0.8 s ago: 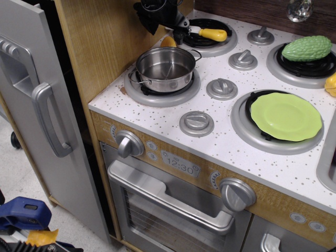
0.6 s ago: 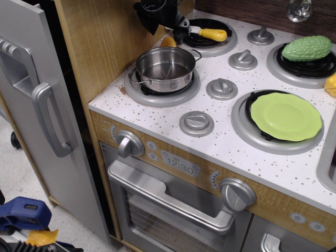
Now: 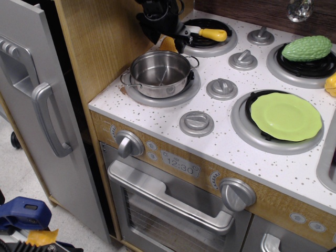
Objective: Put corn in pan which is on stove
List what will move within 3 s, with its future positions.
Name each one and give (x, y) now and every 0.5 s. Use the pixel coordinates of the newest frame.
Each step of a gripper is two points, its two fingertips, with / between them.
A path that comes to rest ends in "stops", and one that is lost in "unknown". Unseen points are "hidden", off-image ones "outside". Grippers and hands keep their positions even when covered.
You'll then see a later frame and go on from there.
yellow toy corn piece: (169, 46) (169, 46) (167, 46) (167, 31) (163, 25) (159, 36) (161, 63)
black robot gripper: (155, 43)/(180, 52) (158, 49)/(177, 53) (159, 50)/(175, 53) (159, 32)/(175, 39) (153, 27)/(173, 34) (148, 39)/(171, 46) (143, 52)/(172, 59)

